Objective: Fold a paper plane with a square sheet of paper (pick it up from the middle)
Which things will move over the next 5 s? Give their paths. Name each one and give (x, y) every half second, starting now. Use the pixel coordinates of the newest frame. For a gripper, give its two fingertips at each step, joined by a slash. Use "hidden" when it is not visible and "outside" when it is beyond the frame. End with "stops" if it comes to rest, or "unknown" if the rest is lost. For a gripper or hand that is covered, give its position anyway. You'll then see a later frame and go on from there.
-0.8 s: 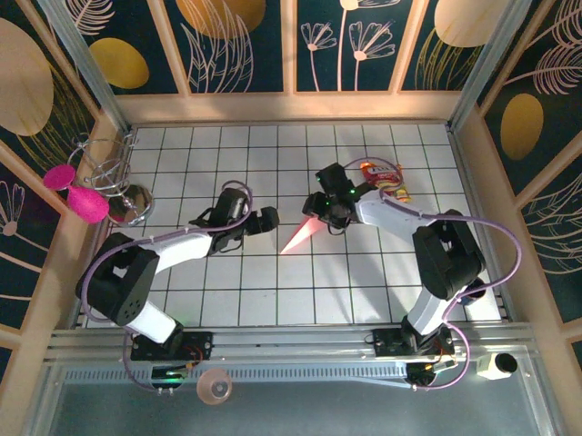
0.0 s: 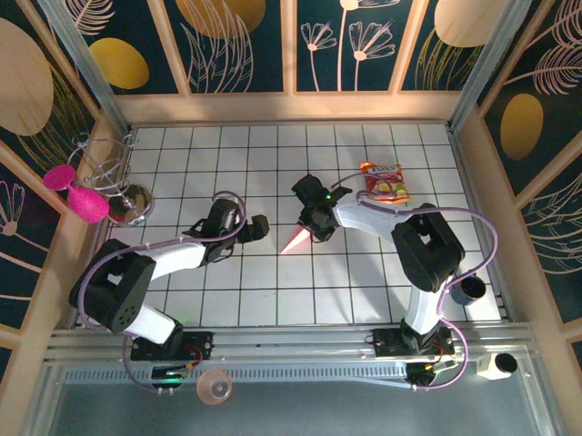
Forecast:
pink paper plane: (310, 224) (308, 224) (299, 223) (287, 222) (286, 220) (286, 221) (287, 219) (288, 216) (288, 219) stops
robot's left gripper: (236, 228)/(263, 223) (235, 227)/(261, 221) (215, 220)/(239, 208) (213, 208)/(234, 197) (242, 224)/(255, 216) (266, 220)/(275, 215) (271, 215)/(271, 215) (266, 217)/(266, 217) stops
robot's right gripper: (307, 224)/(316, 231) (313, 227)/(314, 228) (294, 206)/(294, 206) (280, 207)/(280, 207) (297, 220)/(297, 220) (297, 221)/(298, 221) (302, 221)/(302, 221) (306, 220)/(306, 220) (297, 212)/(307, 215) (278, 230)/(291, 232) (278, 232)/(292, 233)

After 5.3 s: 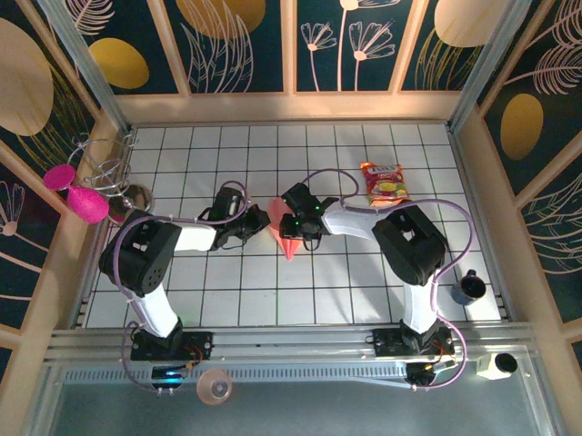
pink paper plane: (288, 223) (296, 207) (304, 190) (304, 180) (303, 178) (303, 175) (306, 175) stops
robot's left gripper: (269, 220)/(269, 220) (265, 223)/(270, 219) (241, 213)/(256, 203) (232, 218)/(254, 205) (231, 219)/(255, 206) (229, 220)/(253, 207) (211, 191)/(238, 178) (151, 206)/(181, 188) (141, 212)/(173, 198) (149, 206)/(182, 198) (154, 203)/(186, 197)
robot's right gripper: (284, 232)/(294, 233) (289, 232)/(292, 232) (303, 200)/(304, 200) (301, 187)/(309, 187) (302, 189)/(313, 189) (302, 184)/(315, 183) (303, 163)/(322, 164) (389, 171)/(421, 184) (419, 198)/(449, 215) (409, 197)/(439, 209) (401, 195)/(431, 203)

